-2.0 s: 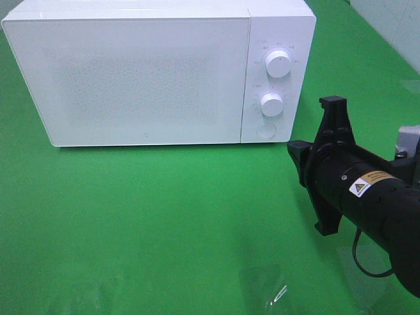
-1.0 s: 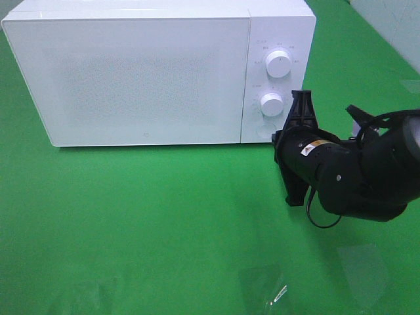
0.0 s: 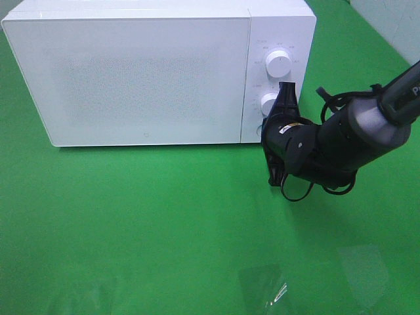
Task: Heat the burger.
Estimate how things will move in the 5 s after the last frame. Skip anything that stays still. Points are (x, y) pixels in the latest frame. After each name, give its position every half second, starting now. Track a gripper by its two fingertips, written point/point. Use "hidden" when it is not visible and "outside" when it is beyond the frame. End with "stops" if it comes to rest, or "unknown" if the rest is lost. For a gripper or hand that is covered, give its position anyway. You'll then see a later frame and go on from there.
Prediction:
white microwave door: (136, 81) (136, 81) (126, 98) (99, 129) (75, 146) stops
right gripper: (266, 129)/(266, 134) (266, 129)/(266, 134) (265, 129)/(265, 133) (265, 129)/(265, 133) (264, 129)/(264, 134) (265, 128)/(265, 133) (270, 147)/(272, 152) (269, 153)/(273, 157) (301, 167)/(304, 172) (337, 162)/(338, 172) (333, 137)/(329, 155)

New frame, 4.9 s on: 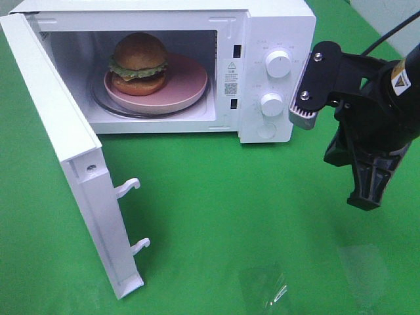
right gripper: (330, 143)/(325, 160) (344, 115)/(343, 136) (340, 113)/(337, 138) (322, 115)/(319, 144) (305, 122)/(302, 153) (264, 114)/(260, 144) (229, 104)/(226, 132) (202, 101)/(199, 127) (188, 98)/(186, 124) (178, 95)/(176, 120) (173, 96)/(171, 116)

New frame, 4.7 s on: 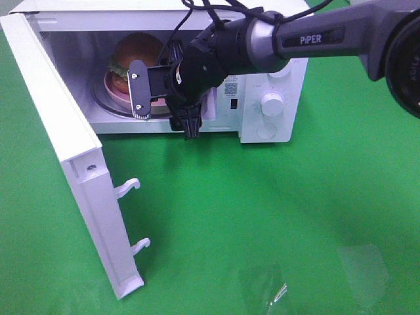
pink plate: (156, 83) (156, 83) (156, 83) (155, 84) (153, 85) (151, 86) (156, 101) (170, 113) (196, 118) (223, 119) (250, 125)
burger with lettuce: (138, 64) (138, 64) (138, 64) (140, 63) (143, 62) (145, 60) (147, 74) (159, 83) (185, 83) (214, 80) (240, 83)
right gripper: (175, 94)/(172, 118) (172, 98)/(170, 115) (170, 102)/(169, 111) (170, 105)/(169, 112) (170, 107)/(170, 114) (171, 109)/(171, 116) (180, 126)/(180, 134) (195, 141)/(197, 149) (223, 148)/(224, 156) (251, 153)/(253, 162) (278, 170)/(282, 182)

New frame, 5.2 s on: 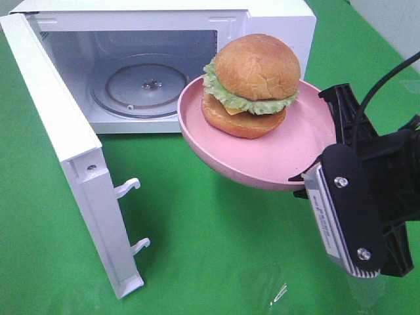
pink plate: (262, 130) (301, 133) (335, 142) (375, 136) (409, 134) (419, 139) hidden hidden hidden hidden hidden
burger with lettuce: (251, 86) (284, 84) (315, 89) (355, 85) (400, 88) hidden hidden hidden hidden hidden hidden
right gripper: (289, 179)/(294, 194) (329, 186)/(335, 200) (369, 198)/(375, 213) (394, 189)/(398, 206) (409, 184)/(411, 202) outside outside outside outside outside (419, 217)/(419, 228)

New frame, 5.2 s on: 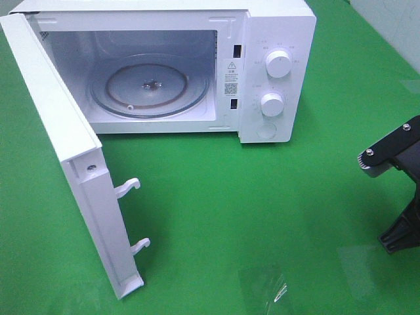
right gripper: (419, 217)/(419, 228) (419, 220)/(419, 232) (419, 218)/(419, 235) (413, 206)/(410, 228) (395, 179)/(387, 205) outside outside outside outside outside outside

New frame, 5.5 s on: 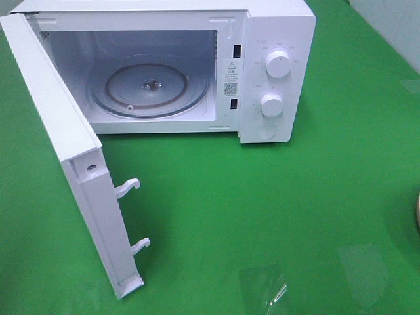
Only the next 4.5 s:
white microwave door: (75, 146) (75, 146) (75, 146) (75, 146) (83, 142) (111, 116) (130, 94) (135, 83) stops
left gripper: outside outside outside outside (42, 112)/(45, 117) (88, 96)/(91, 102) (132, 79)/(136, 85) (184, 68)/(187, 73) (215, 68)/(219, 73) (211, 116)/(215, 121)

